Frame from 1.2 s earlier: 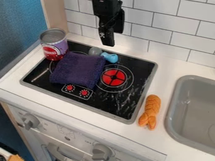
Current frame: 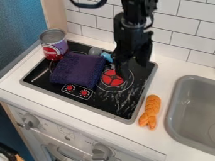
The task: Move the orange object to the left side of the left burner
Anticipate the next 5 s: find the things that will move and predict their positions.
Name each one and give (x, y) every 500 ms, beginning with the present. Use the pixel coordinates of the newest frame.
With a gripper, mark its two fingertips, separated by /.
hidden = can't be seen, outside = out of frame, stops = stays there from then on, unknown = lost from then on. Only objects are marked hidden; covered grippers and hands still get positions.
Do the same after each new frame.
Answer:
orange toy lobster tail: (150, 112) (151, 112) (151, 112) (153, 111) (156, 108) (138, 95) (104, 76) (72, 61) (48, 61) (42, 63) (40, 65)
black robot gripper: (124, 79)/(143, 66) (130, 93)/(152, 85) (137, 107)/(161, 103) (143, 112)/(165, 109) (147, 110)/(165, 107) (129, 98)/(143, 94) (95, 80)/(106, 72) (63, 66)/(71, 56) (41, 68)/(47, 58) (35, 69)/(41, 59) (32, 71)/(40, 58)

